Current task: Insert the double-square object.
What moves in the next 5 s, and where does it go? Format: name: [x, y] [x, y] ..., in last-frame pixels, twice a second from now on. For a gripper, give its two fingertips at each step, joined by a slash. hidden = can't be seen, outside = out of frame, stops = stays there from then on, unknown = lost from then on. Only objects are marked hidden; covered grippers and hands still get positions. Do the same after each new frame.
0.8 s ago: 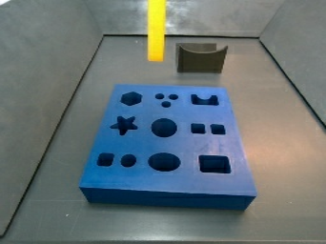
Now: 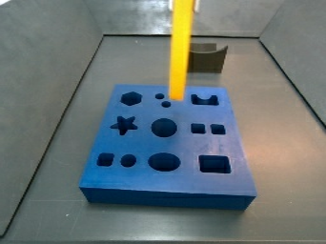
yellow double-square peg: [181, 45] [192, 53] [203, 61] [214, 72] [219, 76] [224, 79] [227, 80] [226, 82] [221, 86] [218, 89] [215, 93]
gripper: [198, 9]/[168, 8] [219, 33]/[188, 29] [220, 39]/[192, 32] [229, 58]/[207, 47] [227, 64]/[213, 51] [225, 65]/[220, 52] [229, 68]/[225, 56] [227, 71]/[225, 57] [219, 75]/[218, 61] [219, 77]/[215, 63] [217, 91]/[213, 76]

